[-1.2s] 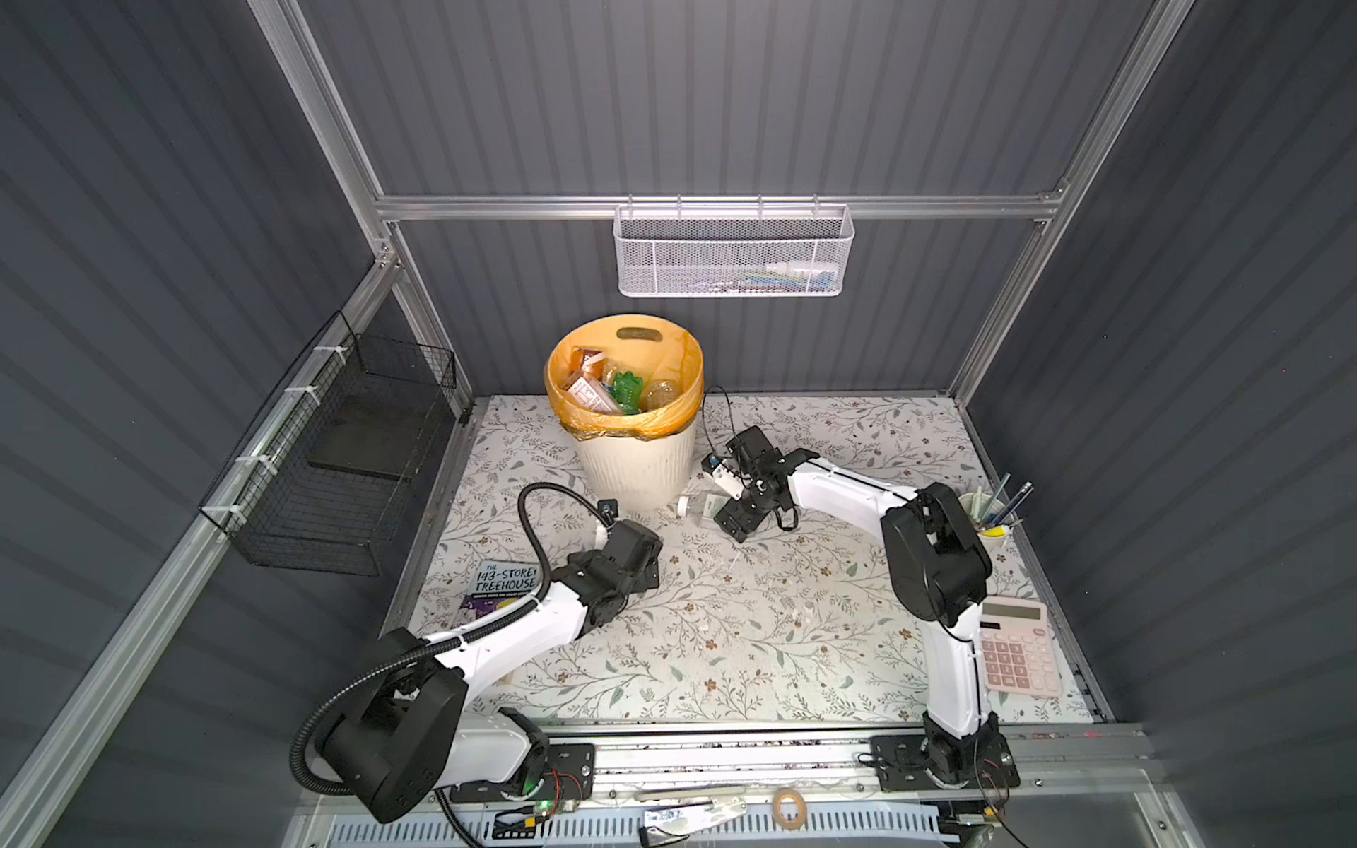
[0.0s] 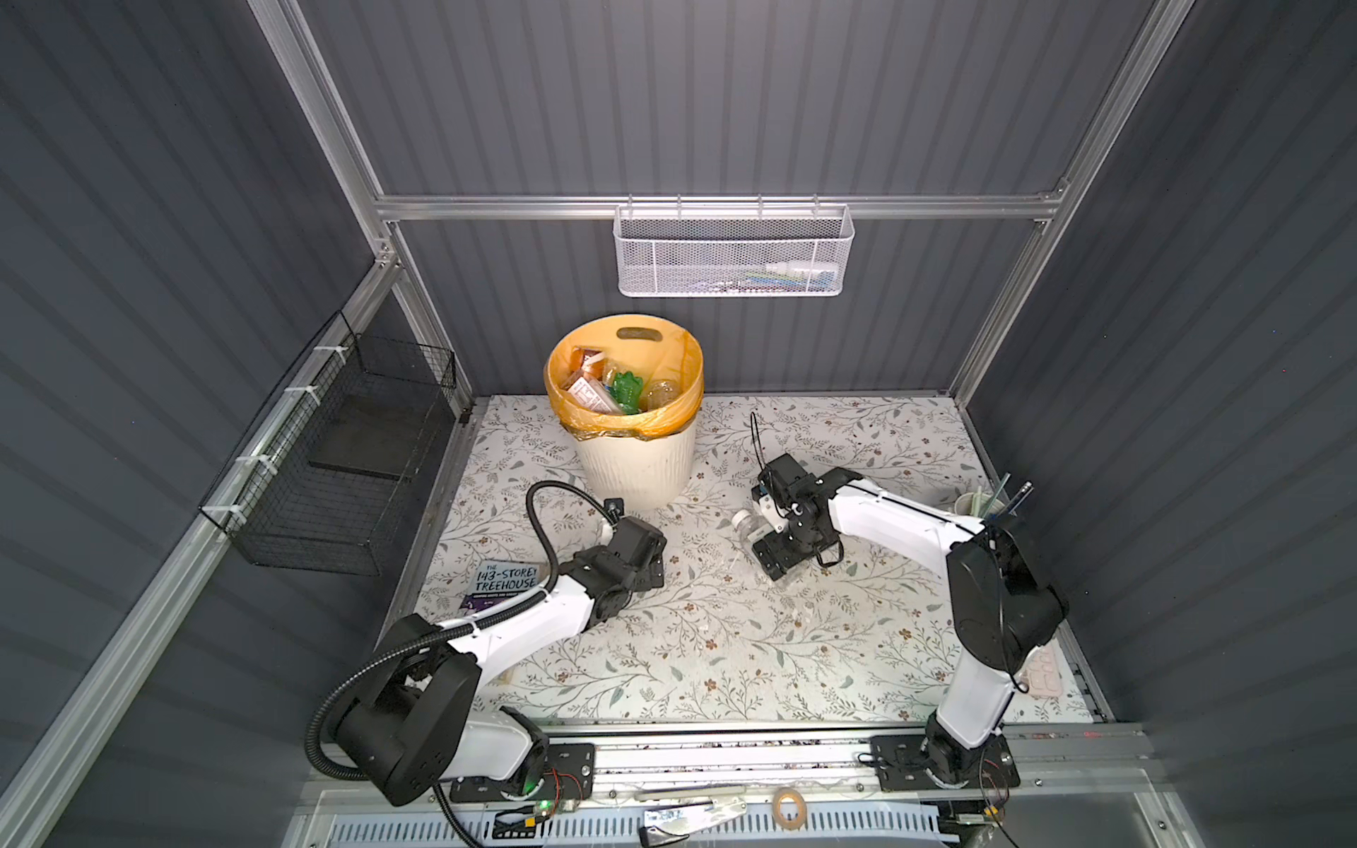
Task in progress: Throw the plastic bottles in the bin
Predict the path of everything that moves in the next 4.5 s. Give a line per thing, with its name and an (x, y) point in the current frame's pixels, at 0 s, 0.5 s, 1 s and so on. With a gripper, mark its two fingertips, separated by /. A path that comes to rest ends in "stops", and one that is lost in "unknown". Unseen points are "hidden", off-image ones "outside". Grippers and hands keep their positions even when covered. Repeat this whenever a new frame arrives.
clear plastic bottle with white cap: (761, 547) (766, 543) (779, 494) (752, 416) (645, 369) (657, 375) stops
robot's left gripper: (598, 562)/(650, 558) (598, 560)/(649, 556) (595, 558)/(646, 553) (585, 548)/(638, 541) (591, 552)/(644, 549) (591, 551)/(643, 547) (572, 543)/(627, 539) (555, 528)/(609, 524) (518, 525)/(569, 521) (522, 532)/(571, 527)
robot's right gripper: (765, 567)/(803, 543) (765, 572)/(793, 552) (770, 533)/(797, 515) (755, 400)/(787, 383) (685, 380)/(728, 362) (798, 404)/(852, 387) (899, 518)/(957, 523) (886, 511)/(938, 515) (887, 492)/(939, 497) (887, 493)/(938, 497)

